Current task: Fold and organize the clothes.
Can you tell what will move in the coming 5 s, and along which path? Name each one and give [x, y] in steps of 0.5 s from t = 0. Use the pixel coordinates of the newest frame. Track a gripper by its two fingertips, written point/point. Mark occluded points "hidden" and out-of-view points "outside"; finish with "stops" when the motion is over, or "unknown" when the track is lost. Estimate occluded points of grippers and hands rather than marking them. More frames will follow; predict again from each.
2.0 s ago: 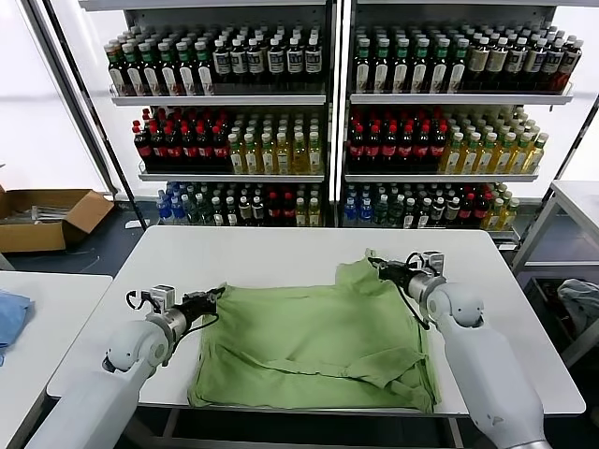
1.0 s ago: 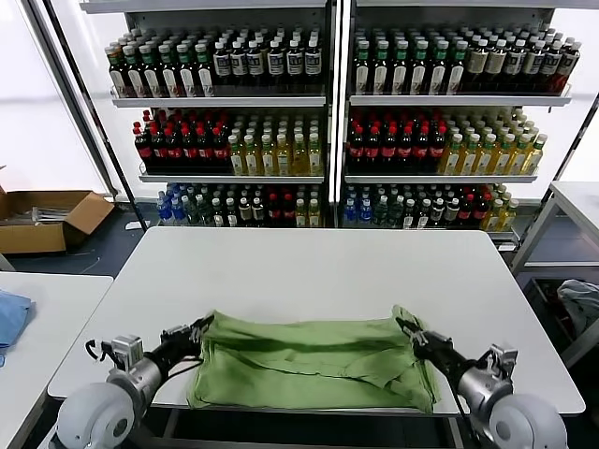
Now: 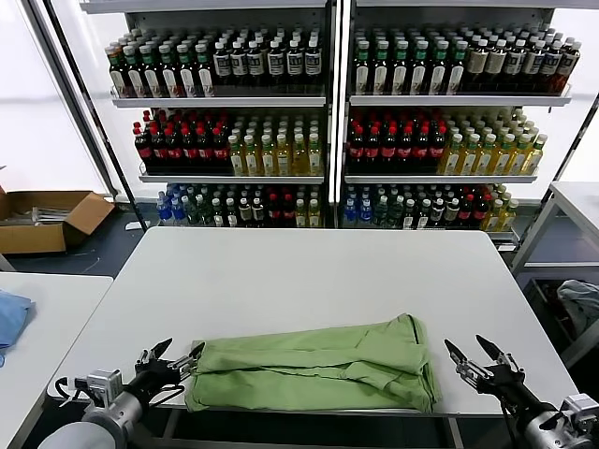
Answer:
green shirt: [319, 369] [319, 369] [319, 369] [312, 367] [274, 357] [220, 337] [206, 331] [228, 338] [238, 337] stops
robot's left gripper: [171, 345]/[205, 348] [178, 368]/[216, 367] [201, 371]/[219, 371] [211, 371]/[214, 372] [163, 326]/[166, 326] [104, 278]/[107, 278] [142, 266]/[145, 266] [206, 288]/[209, 289] [247, 312]/[250, 313] [258, 322]/[275, 327] [230, 307]/[263, 313]
robot's right gripper: [482, 339]/[448, 343] [489, 335]/[452, 339] [491, 329]/[454, 333] [484, 321]/[448, 325] [476, 312]/[442, 316] [468, 307]/[434, 312] [469, 310]/[435, 314] [470, 313]/[436, 317] [465, 315]/[431, 320] [456, 316]/[422, 321] [446, 320]/[413, 326]

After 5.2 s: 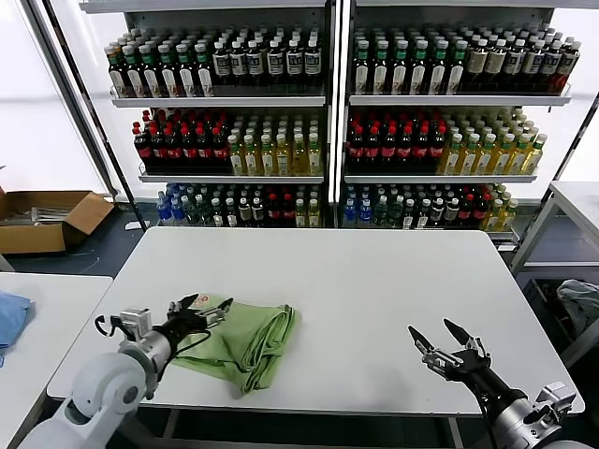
green shirt: [234, 340] [234, 340] [235, 340] [236, 338] [191, 326] [121, 307] [125, 293] [203, 294] [227, 304] stops
robot's left gripper: [200, 298]/[233, 302] [176, 315]/[207, 315] [184, 327]/[209, 326] [201, 328]/[207, 328] [162, 311]/[165, 311] [54, 284]/[57, 283] [119, 260]/[122, 260] [235, 277]/[238, 277] [242, 272]/[264, 269] [173, 258]/[208, 254] [149, 263]/[185, 258]
robot's right gripper: [442, 323]/[409, 328] [444, 324]/[411, 330] [441, 323]/[408, 329] [438, 323]/[405, 328] [436, 321]/[403, 327] [432, 317]/[399, 323] [434, 318]/[401, 324] [435, 320]/[400, 327] [403, 313]/[370, 319] [321, 301]/[291, 308] [276, 301]/[253, 309]

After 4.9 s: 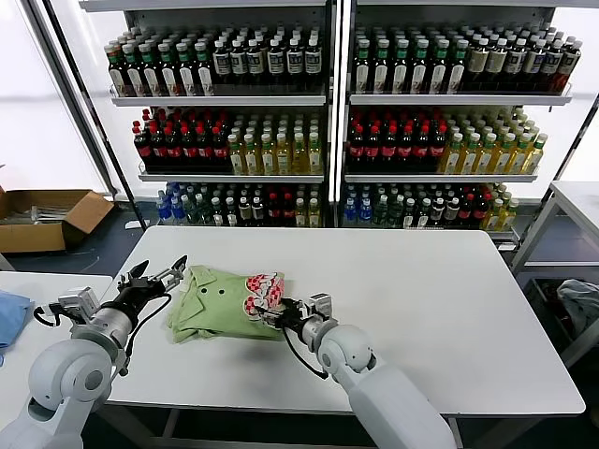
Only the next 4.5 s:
green shirt: [230, 306] [235, 307] [279, 309] [329, 311] stops
robot's left gripper: [151, 262]/[187, 258] [147, 265]/[183, 260] [154, 271]/[189, 265] [173, 276]/[208, 270] [178, 278]/[213, 273] [174, 283]/[208, 278] [165, 280]/[201, 277] [153, 283]/[190, 283] [140, 282]/[179, 284] [136, 284]/[176, 286]
robot's right gripper: [282, 301]/[256, 309] [268, 304]/[259, 308] [319, 303]/[317, 304] [391, 296]/[377, 303] [368, 288]/[338, 300] [345, 292]/[316, 303] [394, 272]/[361, 281] [430, 290]/[394, 296] [437, 300]/[400, 307] [447, 305]/[409, 312]

